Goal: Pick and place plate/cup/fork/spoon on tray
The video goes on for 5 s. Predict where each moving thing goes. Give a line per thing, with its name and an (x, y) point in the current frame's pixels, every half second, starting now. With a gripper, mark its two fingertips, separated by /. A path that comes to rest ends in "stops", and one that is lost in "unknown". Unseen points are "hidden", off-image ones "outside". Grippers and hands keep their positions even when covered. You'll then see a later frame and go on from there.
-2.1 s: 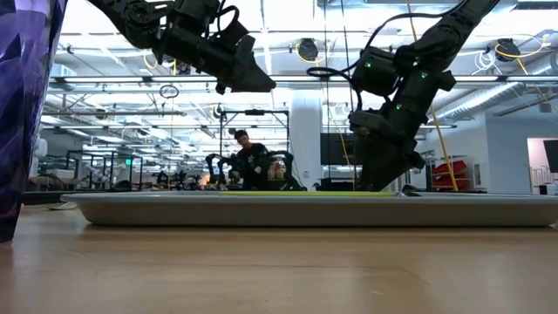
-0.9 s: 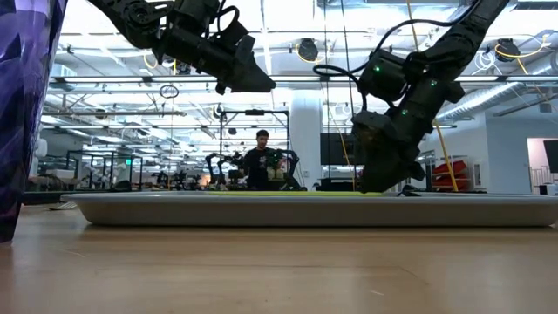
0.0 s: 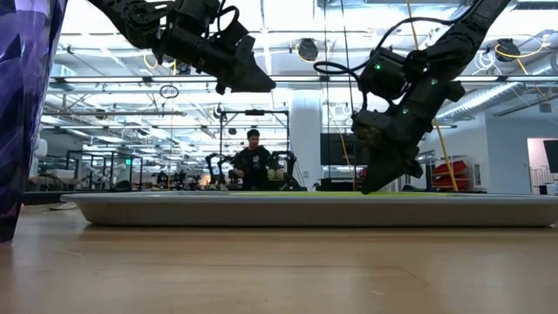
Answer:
lime green plate: (337, 196) (317, 194) (312, 194) stops
robot's left gripper: (271, 88)/(275, 85) (271, 90)/(275, 86) (270, 91)/(274, 88) (270, 91)/(274, 88) (269, 95)/(273, 92) (235, 57)/(237, 51) (177, 12)/outside (103, 3)/outside outside (49, 9)/outside outside
robot's right gripper: (362, 192)/(362, 192) (356, 189)/(356, 189) (355, 188)/(356, 188) (353, 186)/(357, 189) (334, 170)/(343, 177) (320, 133)/(326, 138) (327, 143)/(333, 148) (329, 145)/(334, 151) (330, 147)/(335, 153) (327, 142)/(332, 149) (327, 142)/(332, 149)

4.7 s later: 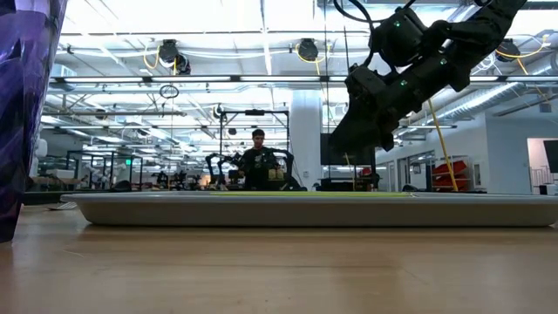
purple faceted cup: (17, 103) (17, 103) (17, 103) (17, 103) (17, 103) (18, 103) (19, 103) (22, 103) (24, 103) (44, 77) (152, 95)
robot's left gripper: (37, 2)/outside outside outside outside (54, 33)/(26, 16) (56, 29)/(28, 9) (48, 69)/(22, 57) (37, 63)/(35, 62) (36, 62)/(35, 62) (68, 34)/(67, 33) (152, 70)/(151, 70)

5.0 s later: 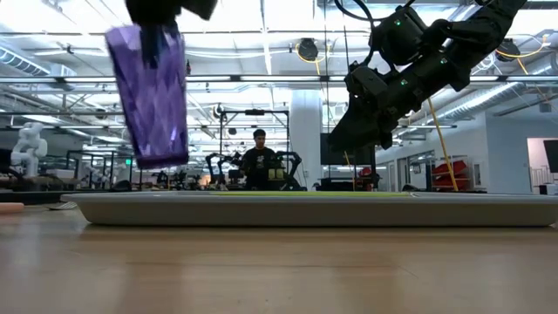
purple faceted cup: (152, 95) (186, 126) (189, 143) (197, 146) (197, 150) (196, 151) (198, 151) (202, 153) (206, 152) (207, 149) (207, 147)
robot's left gripper: (152, 70)/(151, 70) (178, 101)/(178, 101) (185, 121)/(185, 121) (194, 121)/(194, 121) (189, 121)/(189, 120) (191, 121)/(191, 120) (194, 121)/(194, 120) (193, 121)/(195, 119) (193, 122)/(195, 119) (191, 120)/(191, 120) (194, 130)/(194, 130)
robot's right gripper: (327, 141)/(331, 148) (334, 150)/(338, 157) stops

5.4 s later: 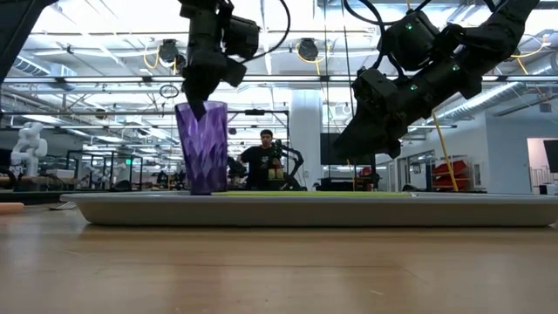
robot's left gripper: (197, 121)/(197, 120) (196, 117)/(196, 116) (193, 125)/(193, 125) (191, 127)/(192, 125) (197, 122)/(198, 120) (196, 119)/(197, 117) (201, 105)/(201, 103) (248, 2)/outside outside outside (198, 16)/(197, 13)
robot's right gripper: (333, 147)/(337, 155) (333, 147)/(337, 155) (334, 148)/(338, 156) (334, 148)/(338, 156) (334, 148)/(338, 156) (334, 149)/(339, 157) (334, 149)/(339, 157) (342, 160)/(346, 165) (335, 148)/(337, 153) (338, 152)/(341, 158) (353, 141)/(359, 143)

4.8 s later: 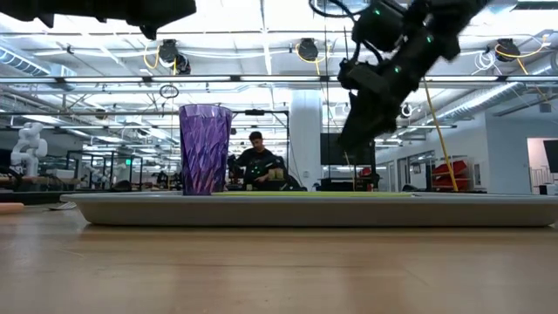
lime green plate: (312, 196) (312, 196) (312, 196) (312, 196) (312, 196) (312, 196) (312, 196) (303, 196) (290, 196) stops
robot's left gripper: (196, 8)/(195, 4) (197, 11)/(196, 8) outside outside outside outside outside stops
robot's right gripper: (338, 143)/(343, 147) (355, 166)/(362, 166) (326, 143)/(332, 142) (326, 145)/(332, 144) (346, 153)/(351, 152) (359, 186)/(362, 183) (368, 197)/(372, 192) (372, 199)/(377, 196) (351, 196)/(357, 194) (364, 173)/(370, 172) (399, 160)/(401, 160)

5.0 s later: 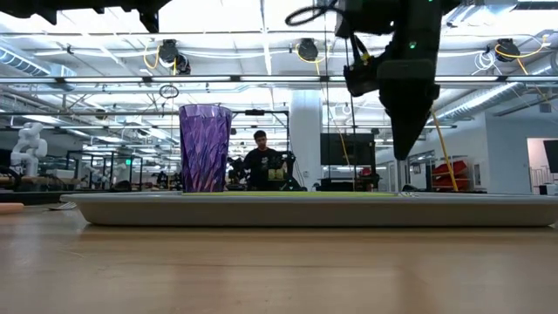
robot's right gripper: (399, 160)/(401, 160) (414, 200)/(412, 197) (390, 199)/(390, 197) (391, 199)/(392, 197) (410, 197)/(410, 196) (372, 156)/(375, 162) (398, 172)/(406, 171) (431, 175)/(441, 171) (401, 174)/(408, 173) (401, 174)/(413, 174) (436, 185)/(450, 183)

